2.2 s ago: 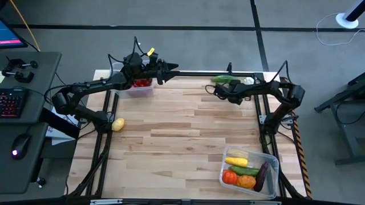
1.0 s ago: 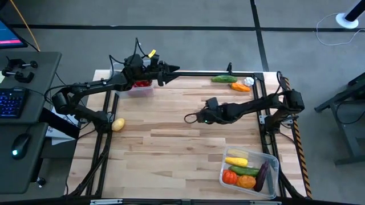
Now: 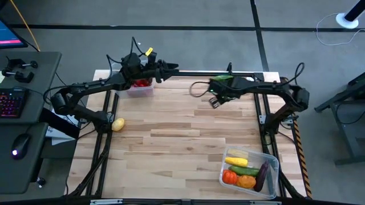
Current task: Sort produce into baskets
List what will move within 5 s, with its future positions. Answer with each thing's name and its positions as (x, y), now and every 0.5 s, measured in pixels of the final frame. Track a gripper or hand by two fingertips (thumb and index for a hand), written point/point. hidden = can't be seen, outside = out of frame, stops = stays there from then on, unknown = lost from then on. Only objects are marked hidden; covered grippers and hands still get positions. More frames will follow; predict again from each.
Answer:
orange carrot: hidden hidden hidden (241, 88) hidden hidden hidden hidden hidden (201, 114) (198, 115)
robot's left gripper: (179, 66)/(179, 70) (172, 57)/(174, 60) (171, 54)/(173, 59) (171, 54)/(173, 59) (171, 54)/(173, 59) (172, 55)/(173, 59) (173, 56)/(174, 60) (173, 57)/(174, 61) (173, 57)/(174, 61) (176, 63)/(176, 66) (181, 69)/(178, 72)
robot's right gripper: (220, 99)/(223, 97) (231, 91)/(240, 91) (241, 87)/(243, 88) (242, 87)/(242, 87) (238, 89)/(238, 89) (227, 99)/(227, 99) (235, 84)/(235, 84) (236, 86)/(236, 86) (223, 97)/(223, 97) (201, 106)/(201, 106) (199, 104)/(200, 102)

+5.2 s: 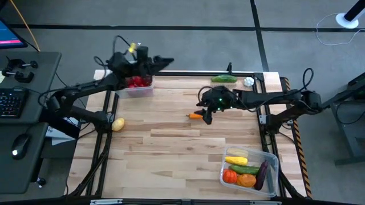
orange carrot: (197, 116) (197, 116) (197, 117) (207, 122) (217, 128) (235, 170) (250, 167) (242, 176) (240, 174) (240, 174) (241, 171)
robot's left gripper: (175, 61)/(170, 64) (161, 63)/(155, 71) (160, 66)/(154, 75) (162, 63)/(158, 70) (175, 76)/(173, 83) (184, 79)/(181, 85) (183, 76)/(179, 82) (171, 69)/(164, 77) (159, 68)/(153, 77) (159, 65)/(154, 72) (159, 62)/(156, 66)
robot's right gripper: (194, 111)/(196, 105) (195, 120)/(196, 109) (196, 121)/(197, 112) (195, 115)/(196, 113) (214, 130)/(213, 128) (235, 174)/(235, 171) (247, 171)/(249, 168) (240, 180)/(243, 175) (211, 97)/(218, 96) (220, 78)/(229, 79) (223, 74)/(231, 77)

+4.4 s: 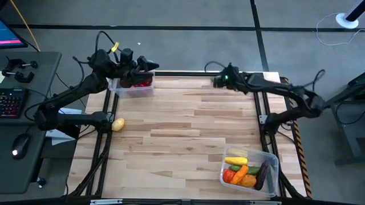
green cucumber: (224, 79) (224, 79) (224, 79) (222, 82) (220, 97) (220, 113) (223, 110) (226, 105) (223, 108) (227, 113) (233, 118)
robot's left gripper: (159, 66)/(153, 74) (159, 62)/(156, 66) (159, 62)/(156, 67) (159, 63)/(156, 68) (160, 68)/(158, 72) (161, 71)/(159, 76) stops
robot's right gripper: (218, 82)/(227, 82) (223, 74)/(231, 76) (228, 74)/(231, 75) (228, 76)/(229, 76) (221, 86)/(221, 86) (212, 99)/(212, 99) (211, 105)/(212, 103) (217, 104)/(223, 95) (221, 105)/(228, 98) (220, 113)/(226, 105) (225, 116)/(227, 113)

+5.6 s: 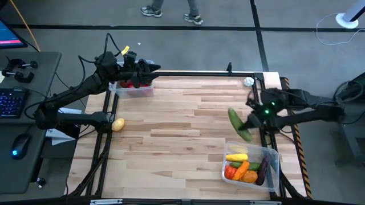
orange carrot: (241, 170) (241, 171) (241, 171) (245, 168) (245, 167) (245, 165) (245, 162) (245, 162) (245, 162) (245, 161) (246, 158)
green cucumber: (240, 125) (245, 147) (243, 160) (243, 155) (243, 155) (243, 152) (242, 150) (242, 149) (242, 149) (243, 149) (243, 146)
clear plastic basket of mixed vegetables: (250, 167) (250, 167) (250, 167) (250, 167) (250, 166) (251, 163) (251, 160) (251, 159) (251, 159) (251, 158) (252, 155)
robot's right gripper: (238, 128)/(239, 127) (253, 157)/(255, 155) (253, 165)/(257, 160) (228, 110)/(236, 110) (243, 82)/(249, 85) (254, 77)/(254, 77) (252, 78)/(252, 78) (254, 82)/(254, 82) (248, 84)/(248, 84) (249, 69)/(249, 69) (252, 69)/(252, 69)

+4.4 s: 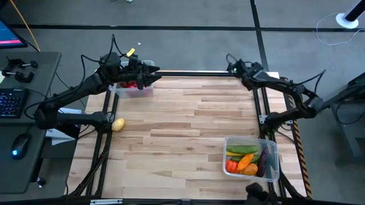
orange carrot: (245, 162) (246, 159) (246, 155) (246, 154) (246, 155) (245, 153) stops
green cucumber: (242, 149) (243, 146) (244, 142) stops
white garlic bulb: hidden hidden (245, 78) (245, 78) (245, 78) (245, 78) (245, 78) (234, 85) (221, 95) (211, 112) (207, 119)
clear plastic basket of mixed vegetables: (251, 159) (252, 155) (252, 151) (252, 150) (252, 151) (251, 150) stops
hand on the right: outside (241, 192)/(251, 192) (245, 188)/(254, 188) (249, 187)/(258, 188) (248, 193)/(257, 193) (244, 191)/(253, 191) (242, 190)/(252, 190) outside outside outside outside
robot's left gripper: (160, 69)/(161, 76) (160, 69)/(161, 77) (160, 69)/(162, 76) (160, 72)/(161, 79) (161, 81)/(160, 88) (161, 81)/(160, 88) (160, 81)/(161, 88) (160, 82)/(161, 88) (161, 86)/(161, 91) (162, 88)/(164, 93) (164, 87)/(166, 90)
robot's right gripper: (249, 72)/(249, 72) (251, 70)/(251, 70) (249, 69)/(249, 69) (244, 71)/(244, 71) (246, 76)/(246, 76) (251, 77)/(251, 77) (249, 76)/(249, 76) (241, 79)/(241, 79) (223, 90)/(223, 90) (208, 111)/(208, 111) (202, 106)/(202, 106)

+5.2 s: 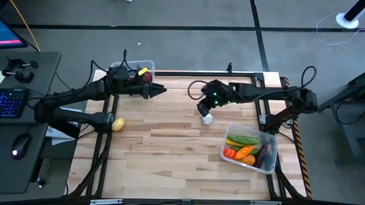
white garlic bulb: (207, 119) (207, 119) (207, 119) hidden hidden (248, 140) (249, 146) (248, 147) (242, 147) (236, 146) (232, 143)
robot's left gripper: (164, 86)/(166, 89) (165, 91)/(167, 94) (165, 91)/(167, 94) (165, 91)/(167, 95) (164, 88)/(167, 92) (164, 85)/(166, 90) (164, 85)/(166, 90) (164, 86)/(166, 90) (163, 86)/(166, 91) (165, 81)/(165, 85) (121, 112)/(131, 121)
robot's right gripper: (198, 105)/(199, 103) (197, 117)/(204, 106) (202, 122)/(209, 112) (205, 123)/(211, 114) (212, 107)/(215, 100) (247, 141)/(249, 136) (250, 147)/(254, 142) (248, 149)/(252, 143) (245, 148)/(250, 141) (237, 145)/(244, 135) (224, 121)/(233, 112)

